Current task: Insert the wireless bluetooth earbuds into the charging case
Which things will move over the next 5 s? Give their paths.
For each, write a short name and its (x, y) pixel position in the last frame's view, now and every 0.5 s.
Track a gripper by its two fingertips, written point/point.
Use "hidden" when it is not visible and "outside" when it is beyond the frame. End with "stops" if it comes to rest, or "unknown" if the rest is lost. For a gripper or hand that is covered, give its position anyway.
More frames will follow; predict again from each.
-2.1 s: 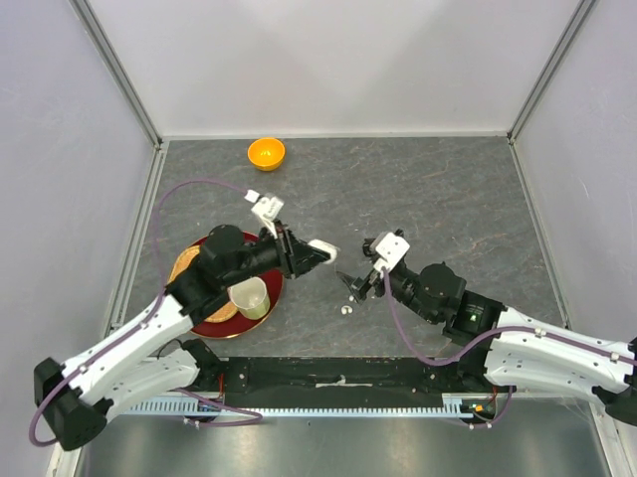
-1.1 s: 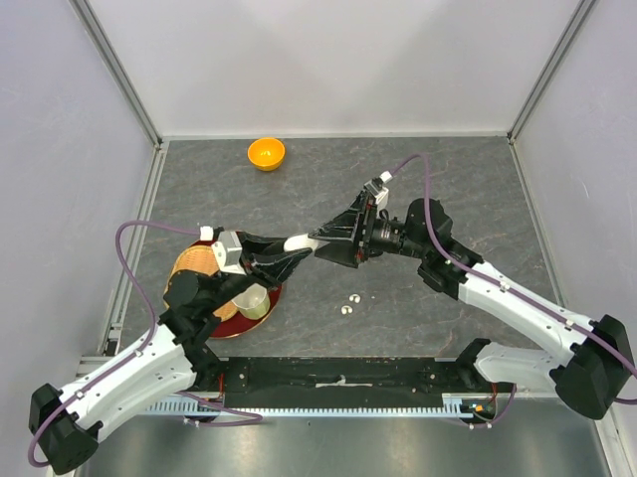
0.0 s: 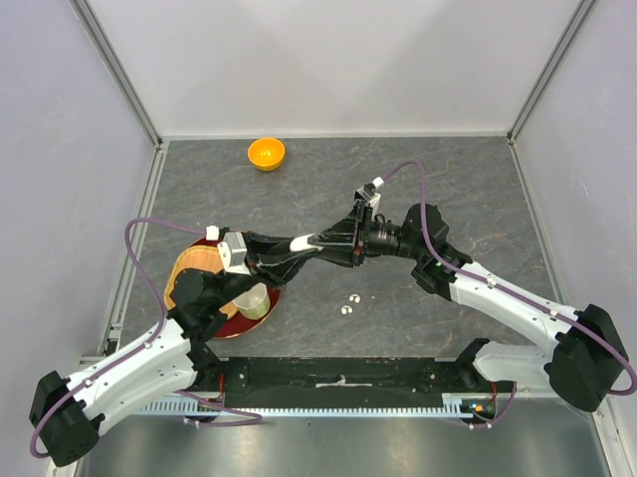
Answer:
robot's right gripper: (309, 242)/(310, 251) (310, 242)/(310, 251) (310, 241)/(310, 251) (311, 244)/(311, 253) (311, 243)/(311, 252) (312, 242)/(311, 251) (312, 241)/(311, 251) (312, 242)/(311, 252) (323, 238)/(335, 241) (324, 251)/(341, 244) (322, 251)/(339, 244)

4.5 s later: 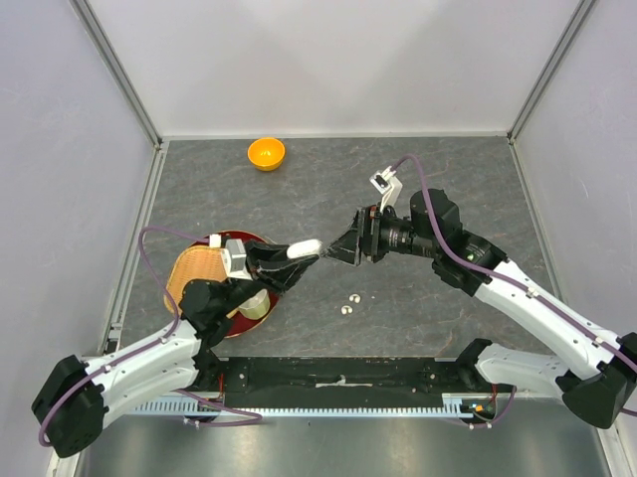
white charging case: (305, 249) (308, 251) (311, 252) (312, 255) (308, 258) (300, 261) (293, 263) stops
robot's left gripper: (313, 246)/(316, 254) (317, 248)/(320, 256) (321, 250)/(324, 259) (322, 258)/(325, 267) (316, 262)/(318, 270) (304, 264)/(307, 272) stops
robot's right gripper: (323, 252)/(341, 244) (322, 251)/(339, 244) (322, 251)/(339, 244) (321, 241)/(340, 236) (320, 235)/(339, 229) (361, 215)/(383, 214) (370, 285)/(381, 285) (362, 290)/(370, 291) (359, 292)/(368, 293) (353, 293)/(363, 294) (353, 294)/(362, 294)

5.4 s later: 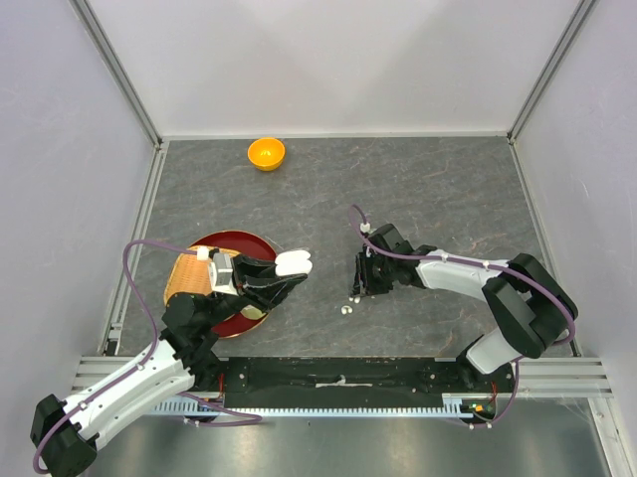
white earbud: (354, 298) (354, 300) (352, 300) (357, 297) (371, 285) hidden hidden hidden hidden hidden hidden
robot's right gripper: (353, 295)/(361, 294) (353, 296)/(358, 296) (355, 296)/(355, 296) (357, 296)/(357, 296) (373, 280)/(373, 280) (383, 285)/(383, 285) (381, 285)/(381, 285) (375, 287)/(375, 287) (371, 286)/(371, 286) (374, 286)/(375, 286) (379, 287)/(379, 287)

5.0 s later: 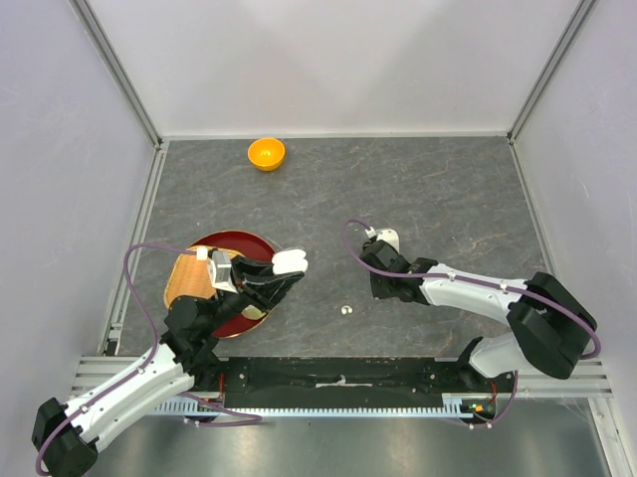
white charging case: (290, 262) (292, 264) (308, 272) (324, 283) (327, 286) (329, 287) (329, 285) (322, 273) (310, 270) (297, 268) (296, 267)
white earbud: hidden (351, 251) (341, 269) (335, 284) (331, 286) (325, 285) (322, 283) (315, 276) (302, 273) (289, 272) (288, 272)
robot's left gripper: (299, 264)/(302, 271) (300, 264)/(303, 271) (318, 277)/(320, 284) (331, 287)/(331, 296) (336, 290)/(336, 298) (337, 291)/(336, 300) (337, 287)/(337, 296) (334, 279)/(334, 288) (318, 272)/(321, 280) (304, 269)/(307, 277) (304, 268)/(307, 276)
robot's right gripper: (379, 287)/(379, 287) (352, 239)/(352, 239) (341, 266)/(341, 266) (337, 279)/(337, 279) (330, 282)/(330, 282) (323, 281)/(323, 281) (321, 282)/(322, 278) (320, 280)/(324, 266) (340, 244)/(356, 224) (363, 233)/(383, 223) (354, 289)/(366, 283)

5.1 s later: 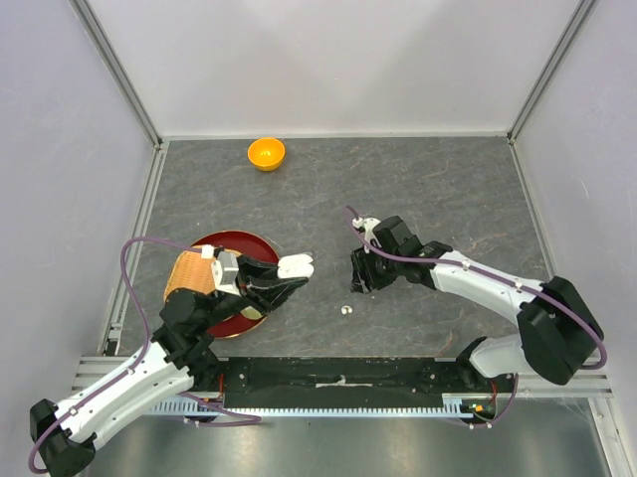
robot's right gripper: (352, 289)/(365, 283) (348, 296)/(359, 291) (343, 306)/(353, 301) (343, 305)/(351, 301) (342, 306)/(350, 302) (342, 299)/(351, 295) (345, 303)/(353, 299) (345, 305)/(351, 302) (345, 306)/(347, 305) (351, 303)/(355, 302) (359, 299)/(364, 297)

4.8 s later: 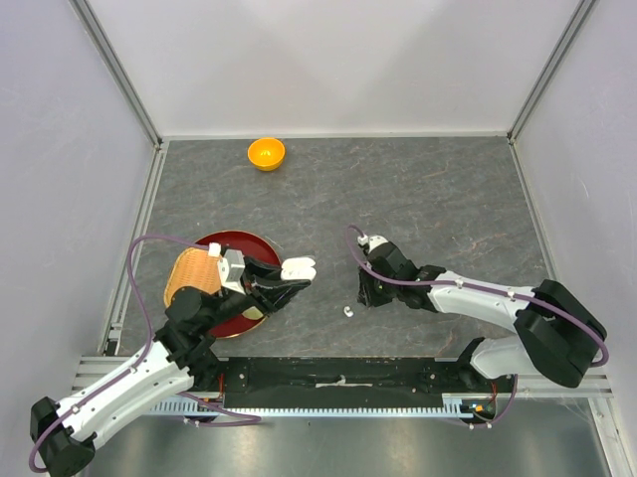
robot's right gripper: (359, 299)/(364, 298) (351, 305)/(356, 303) (340, 315)/(345, 313) (339, 313)/(343, 311) (341, 311)/(346, 309) (338, 316)/(343, 313) (338, 314)/(343, 312) (341, 310)/(346, 308) (346, 308)/(349, 307) (354, 307)/(354, 307) (354, 285)/(354, 285)

